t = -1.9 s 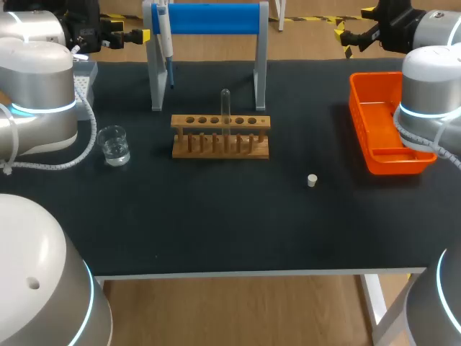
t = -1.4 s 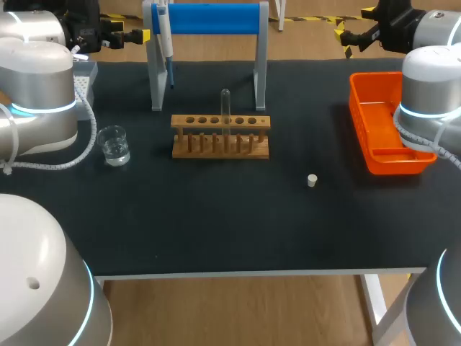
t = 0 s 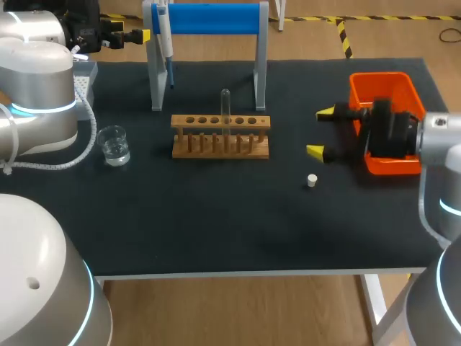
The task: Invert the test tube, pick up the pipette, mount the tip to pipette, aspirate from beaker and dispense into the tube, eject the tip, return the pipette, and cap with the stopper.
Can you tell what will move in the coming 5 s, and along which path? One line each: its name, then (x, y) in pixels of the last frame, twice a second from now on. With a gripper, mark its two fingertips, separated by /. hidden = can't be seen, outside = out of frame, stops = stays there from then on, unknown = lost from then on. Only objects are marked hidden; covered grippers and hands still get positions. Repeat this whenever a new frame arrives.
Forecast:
robot's left gripper: (124, 24)/(148, 32) (124, 24)/(148, 32) (129, 25)/(152, 34) (158, 55)/(175, 76) (165, 79)/(182, 100) (168, 93)/(188, 113) (167, 103)/(190, 122) stops
robot's right gripper: (304, 148)/(313, 119) (291, 156)/(301, 127) (285, 155)/(297, 126) (285, 155)/(297, 126) (285, 155)/(296, 126) (285, 155)/(296, 126) (285, 155)/(296, 126) (285, 155)/(296, 126) (274, 138)/(281, 109) (256, 125)/(256, 99) (242, 119)/(239, 95)

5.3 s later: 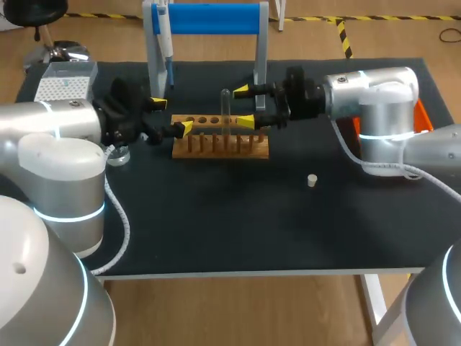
clear glass test tube: (226, 119) (226, 119) (226, 119) (226, 119) (226, 120) (225, 116) (225, 112) (225, 106) (225, 101) (228, 97) (236, 98)
robot's right gripper: (235, 120)/(231, 97) (225, 117)/(222, 95) (221, 115)/(218, 99) (219, 114)/(217, 102) (218, 110)/(218, 104) (217, 107)/(217, 102) (215, 100)/(215, 95) (216, 92)/(216, 88) (216, 86)/(216, 81) (218, 79)/(219, 74) (228, 79)/(228, 74)

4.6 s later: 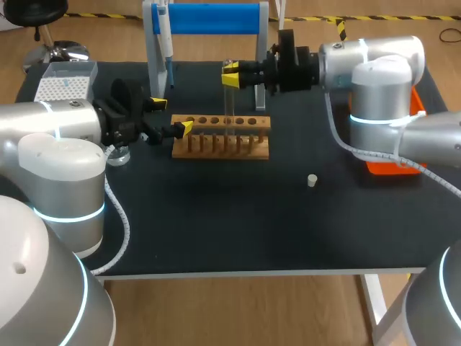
clear glass test tube: (229, 97) (238, 99) (241, 98) (246, 102) (250, 106) (252, 110) stops
robot's left gripper: (168, 104)/(191, 123) (168, 104)/(191, 123) (168, 104)/(191, 123) (168, 104)/(191, 123) (168, 104)/(191, 123) (168, 104)/(191, 123) (168, 104)/(191, 123) (168, 104)/(191, 123) (168, 104)/(191, 123) (183, 93)/(201, 122) (182, 85)/(196, 123)
robot's right gripper: (219, 78)/(220, 73) (228, 79)/(228, 74) (232, 73)/(232, 70) (237, 70)/(236, 71) (239, 75)/(238, 80) (239, 81)/(239, 87) (238, 80)/(238, 86) (238, 84)/(238, 90) stops

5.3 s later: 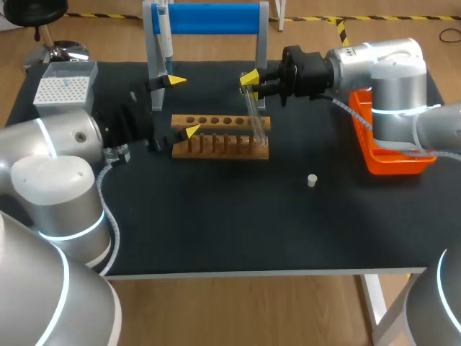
robot's left gripper: (186, 84)/(199, 123) (203, 92)/(209, 129) (220, 98)/(218, 128) (238, 105)/(235, 134) (258, 108)/(253, 137) (266, 111)/(262, 139) (268, 113)/(264, 134) (266, 117)/(264, 131) (266, 121)/(265, 128) stops
robot's right gripper: (238, 84)/(238, 90) (238, 84)/(238, 90) (238, 84)/(238, 90) (238, 84)/(238, 90) (238, 84)/(238, 90) (238, 84)/(238, 90) (238, 84)/(238, 90) (238, 84)/(238, 90) (238, 83)/(238, 90) (239, 75)/(238, 98) (242, 73)/(241, 100)

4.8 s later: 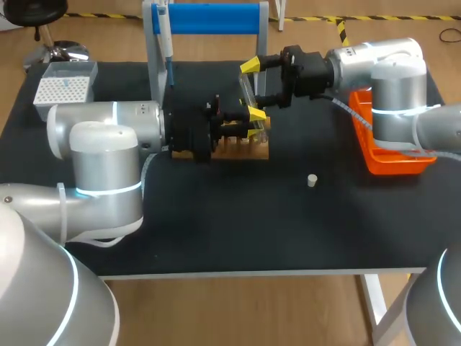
clear glass test tube: (254, 107) (254, 107) (254, 107) (254, 107) (254, 107) (254, 107) (254, 107) (247, 100) (241, 93) (235, 86) (236, 86)
robot's left gripper: (266, 120)/(265, 126) (266, 120)/(265, 126) (266, 120)/(265, 126) (266, 120)/(265, 126) (266, 120)/(265, 126) (266, 120)/(265, 126) (266, 120)/(265, 126) (265, 120)/(264, 127) (244, 97)/(245, 105) (242, 74)/(243, 82) (243, 72)/(245, 80)
robot's right gripper: (239, 71)/(238, 101) (270, 76)/(266, 97) (291, 92)/(290, 96) (292, 114)/(298, 105) (287, 130)/(297, 113) (280, 138)/(292, 116) stops

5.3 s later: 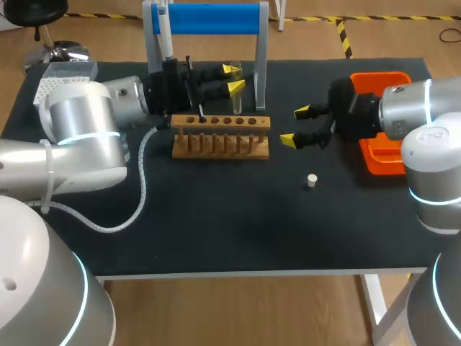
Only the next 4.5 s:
robot's left gripper: (243, 72)/(245, 80) (239, 72)/(241, 79) (232, 65)/(235, 70) (237, 65)/(239, 71) stops
robot's right gripper: (280, 139)/(292, 117) (280, 139)/(292, 117) (280, 139)/(292, 117) (280, 139)/(292, 117) (280, 139)/(292, 117) (279, 143)/(292, 118) (262, 151)/(276, 126) (251, 151)/(266, 128) stops

